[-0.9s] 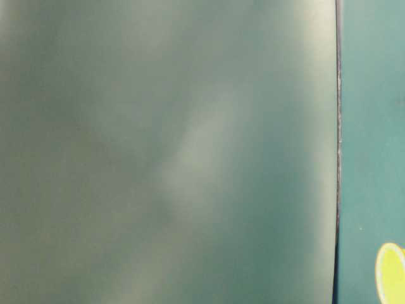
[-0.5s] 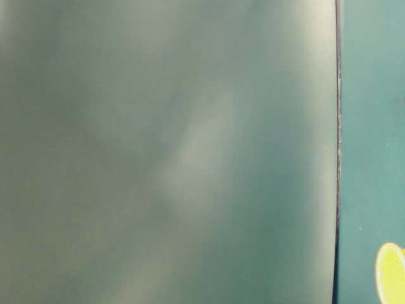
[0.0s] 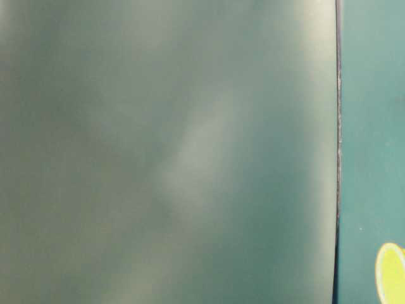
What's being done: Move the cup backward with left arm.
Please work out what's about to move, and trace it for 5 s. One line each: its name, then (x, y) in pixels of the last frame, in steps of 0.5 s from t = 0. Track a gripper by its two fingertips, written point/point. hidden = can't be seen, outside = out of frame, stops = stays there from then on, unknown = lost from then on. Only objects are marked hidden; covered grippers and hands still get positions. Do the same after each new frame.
yellow-orange cup: (399, 277) (399, 277) (399, 277) (399, 277) (399, 277) (400, 273) (385, 257) (370, 242) (355, 226) (334, 224) (317, 217)
black robot gripper: outside outside outside outside (394, 293)/(404, 303) (397, 267)/(404, 288) (382, 250)/(393, 263) (367, 234)/(382, 238) (351, 218)/(370, 212) (332, 214)/(346, 208) (317, 208)/(325, 201)

